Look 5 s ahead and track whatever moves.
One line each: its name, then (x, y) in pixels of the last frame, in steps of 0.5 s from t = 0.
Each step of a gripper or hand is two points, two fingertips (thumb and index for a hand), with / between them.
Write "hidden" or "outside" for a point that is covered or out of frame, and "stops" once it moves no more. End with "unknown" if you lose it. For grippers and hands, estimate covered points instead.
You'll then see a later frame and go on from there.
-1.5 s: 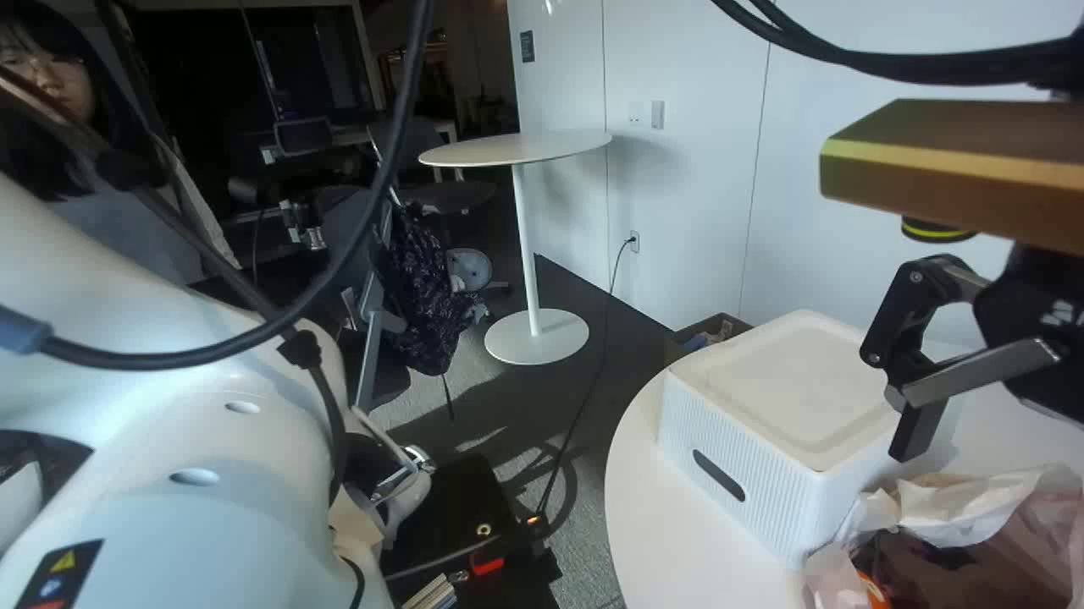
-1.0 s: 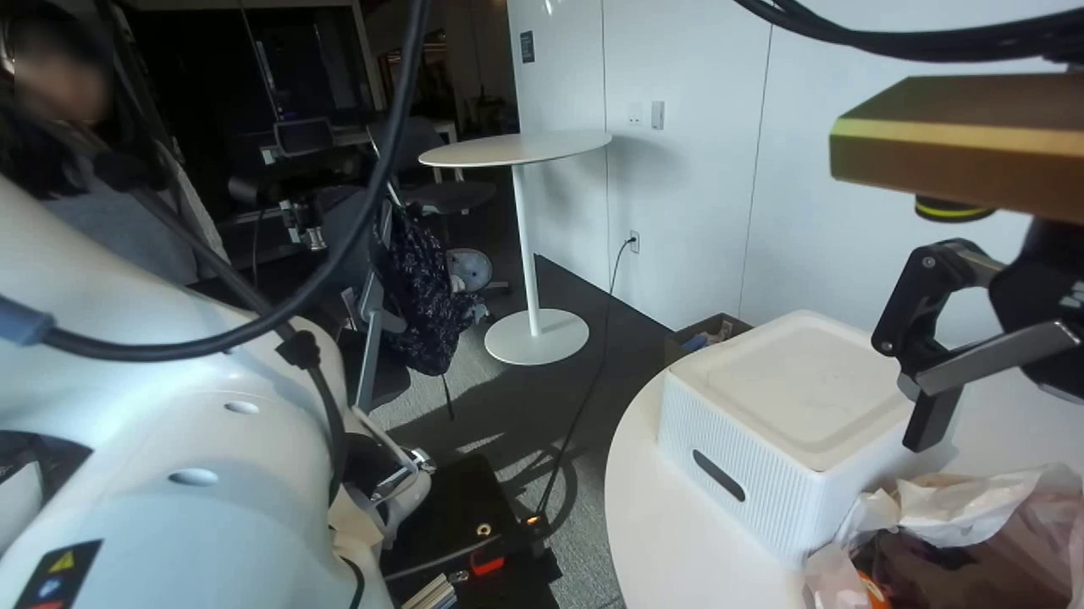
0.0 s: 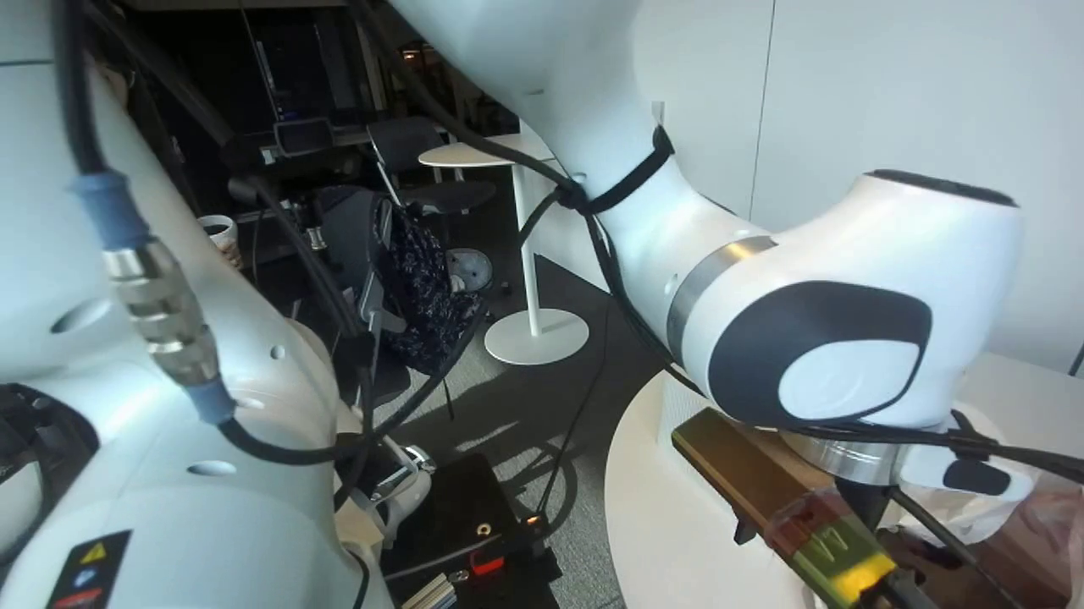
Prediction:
brown plush animal: (928, 579) hidden hidden hidden hidden hidden (961, 573) (933, 478) (858, 416) (783, 354) (740, 307)
human hand: (222, 247)/(234, 254) outside outside outside outside (122, 281)/(135, 286) outside outside outside outside (305, 124)/(318, 130)
gripper: outside/(746, 544) (829, 540)/(765, 482) outside/(881, 542) outside/(901, 561) outside/(968, 596) outside outside (910, 453)/(892, 442) (829, 353)/(813, 347) (718, 330)/(707, 327) (715, 316)/(705, 315)

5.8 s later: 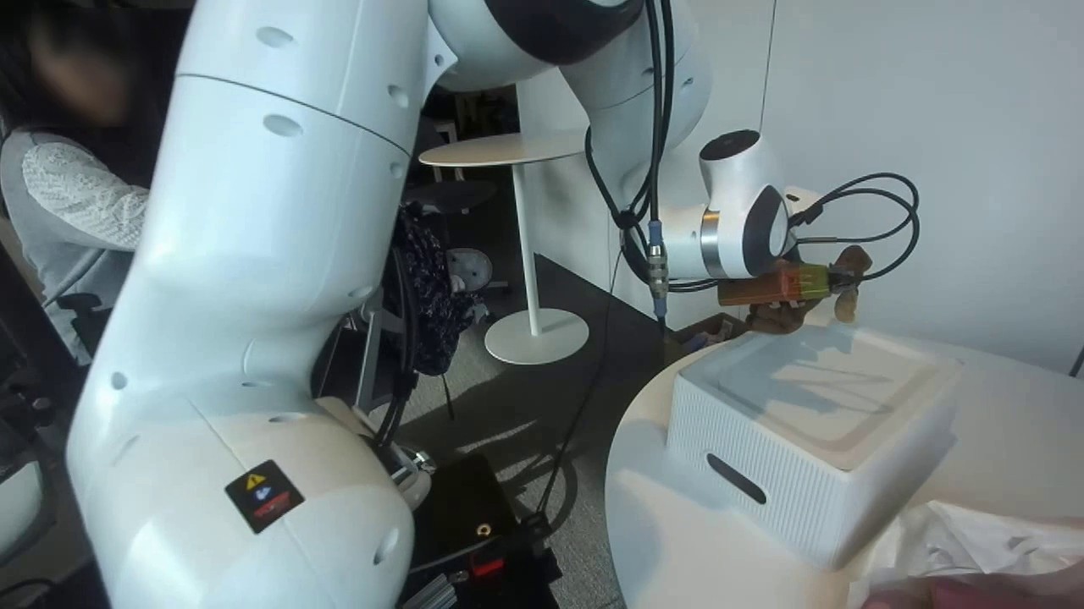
brown plush animal: (808, 304) (833, 319) (859, 333) (869, 338) stops
gripper: (795, 311)/(784, 312) (842, 313)/(815, 317) (878, 305)/(814, 316) (1015, 322)/(918, 337) outside/(1055, 508) outside outside outside outside outside outside

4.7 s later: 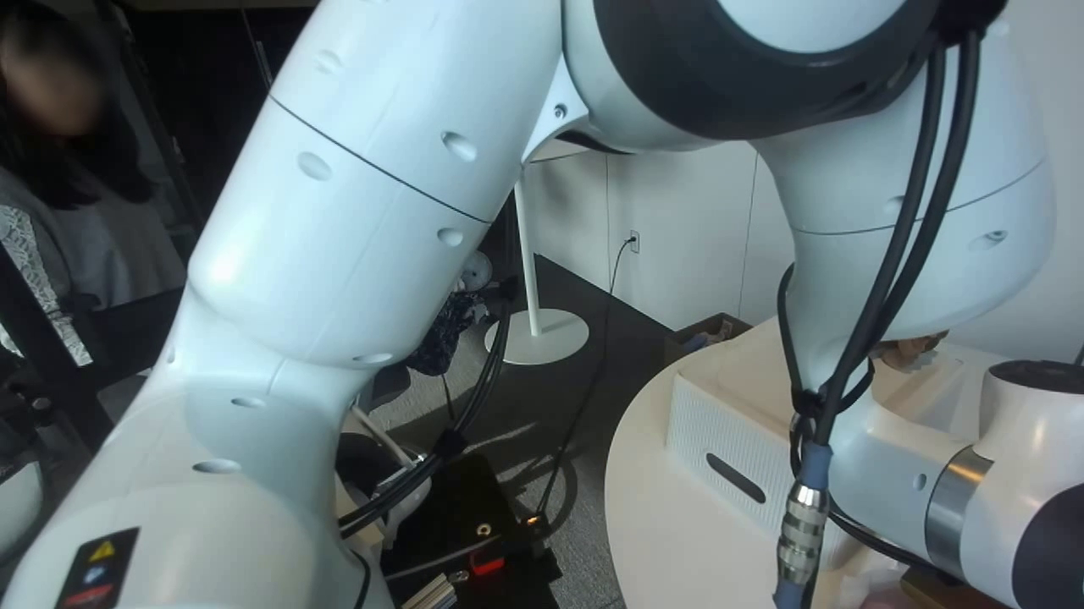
pink cloth: hidden hidden hidden (889, 562) (839, 449) (785, 329) (732, 326) (732, 360) (748, 361) (769, 354) (782, 350)
human hand: outside outside outside outside outside (159, 108)/(181, 96) (220, 167)/(241, 156) (243, 160)/(258, 161) outside outside outside
gripper: outside outside outside (895, 568)/(882, 560) (852, 354)/(840, 351) (795, 208)/(785, 207) (729, 280)/(721, 279) (708, 349)/(701, 348) (705, 309)/(699, 310) (754, 289)/(748, 290) (805, 322)/(783, 326)

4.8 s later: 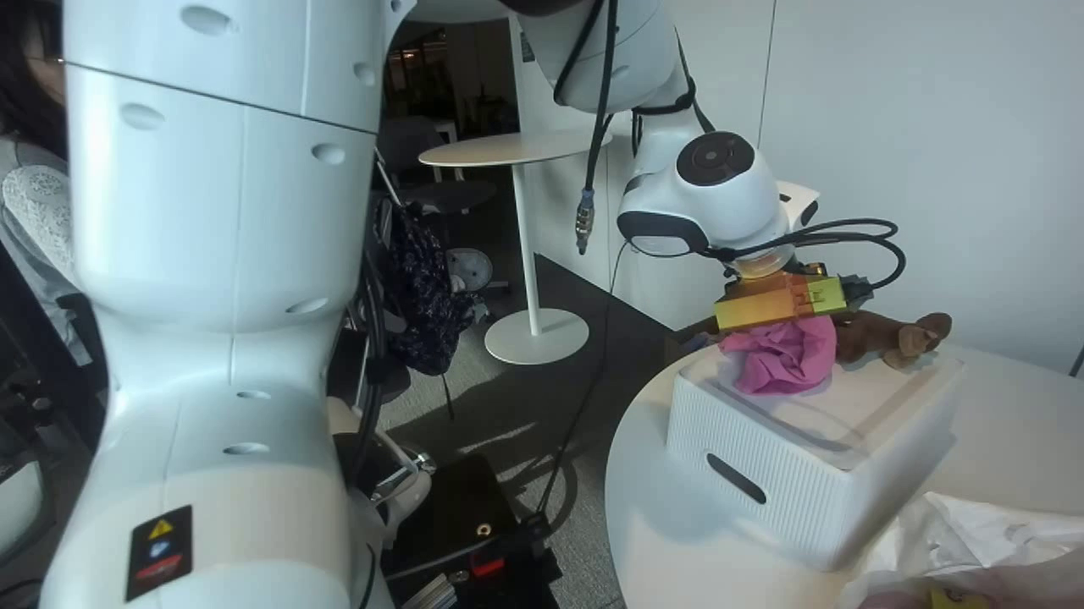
gripper: (788, 309)/(781, 310) (820, 333)/(776, 338) (889, 363)/(810, 366) (1047, 512)/(924, 481) outside/(887, 601) outside/(895, 597) outside outside outside outside outside

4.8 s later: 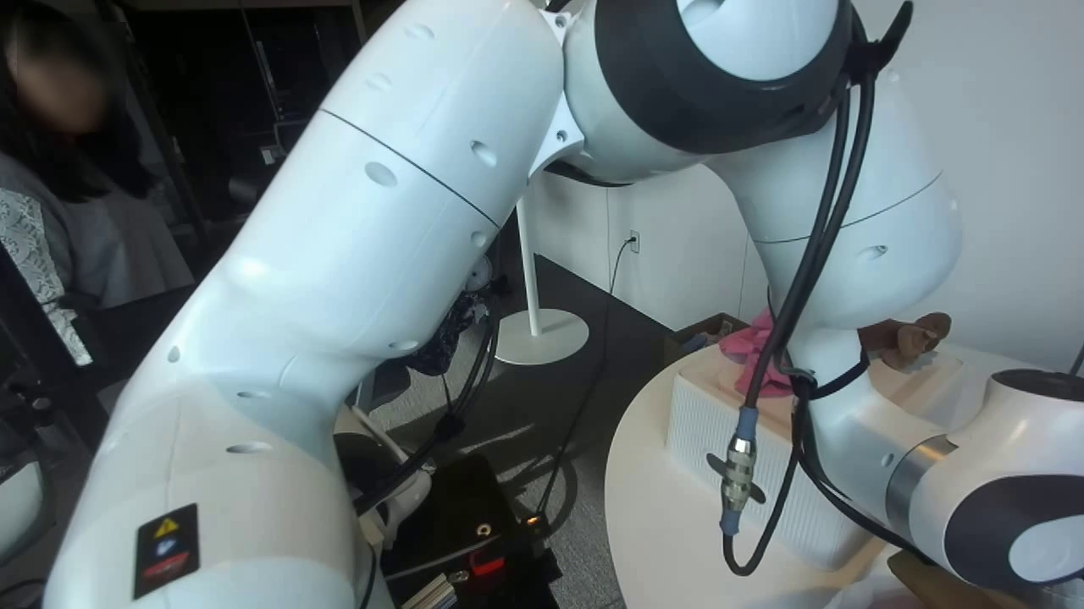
red plush radish with green leaves: hidden hidden hidden (822, 432) (723, 395) (685, 368) (693, 381) (701, 393) stops
gripper: outside outside (991, 580)/(968, 565) (852, 391)/(835, 383) (738, 367)/(726, 363) (696, 335)/(686, 333) (720, 360)/(710, 359) (743, 363)/(708, 358) (784, 336)/(721, 327) (983, 445)/(878, 413) outside/(939, 579)

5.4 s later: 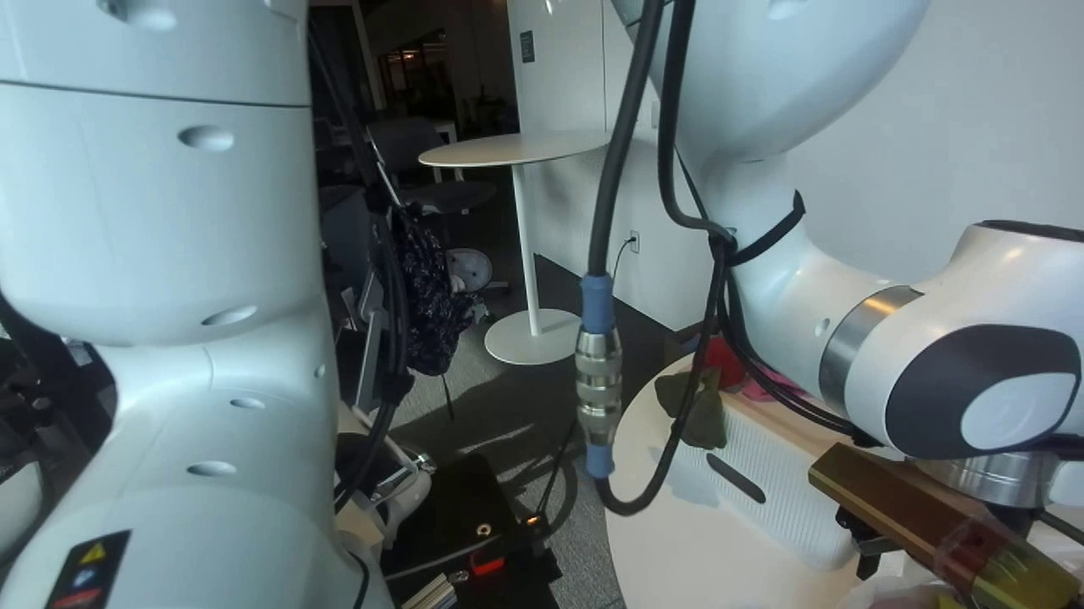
orange: hidden hidden hidden hidden hidden hidden (875, 585) (805, 479) (741, 385) (751, 378) (776, 384)
gripper: outside/(870, 579) outside outside outside outside outside outside/(846, 580) (839, 490)/(764, 463) (765, 390)/(707, 381) (773, 380)/(719, 379) (813, 384)/(744, 384)

